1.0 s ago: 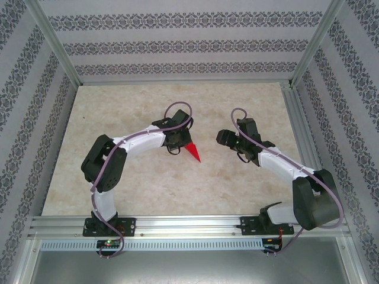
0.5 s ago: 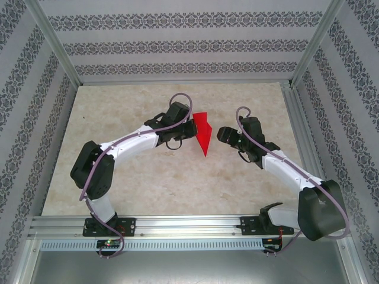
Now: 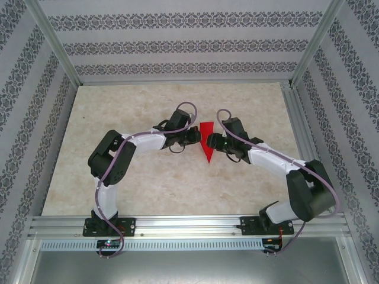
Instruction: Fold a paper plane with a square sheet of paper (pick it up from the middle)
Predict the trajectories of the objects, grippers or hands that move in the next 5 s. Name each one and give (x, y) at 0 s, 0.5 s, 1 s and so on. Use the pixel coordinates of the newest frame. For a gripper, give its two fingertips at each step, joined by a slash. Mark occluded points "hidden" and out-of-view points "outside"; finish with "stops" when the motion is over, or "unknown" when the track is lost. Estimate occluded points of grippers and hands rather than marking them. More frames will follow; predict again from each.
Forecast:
red folded paper plane: (207, 139) (203, 141) (203, 142) (203, 142) (203, 143) (193, 136) (184, 129) stops
robot's left gripper: (195, 133)/(195, 133) (192, 136)/(192, 136) (192, 136)/(193, 136) (189, 138)/(191, 137) (164, 134)/(169, 131) (133, 134)/(147, 127) (119, 139)/(138, 129) (105, 134)/(126, 125) (88, 142)/(109, 134) (96, 137)/(117, 133) (105, 133)/(125, 132)
robot's right gripper: (207, 143)/(215, 145) (202, 146)/(209, 147) (201, 149)/(207, 149) (200, 152)/(205, 152) (201, 152)/(205, 152) (190, 136)/(191, 136) (183, 137)/(187, 137) (196, 109)/(213, 108) (251, 124)/(272, 127) (255, 125)/(276, 128) (249, 123)/(270, 124)

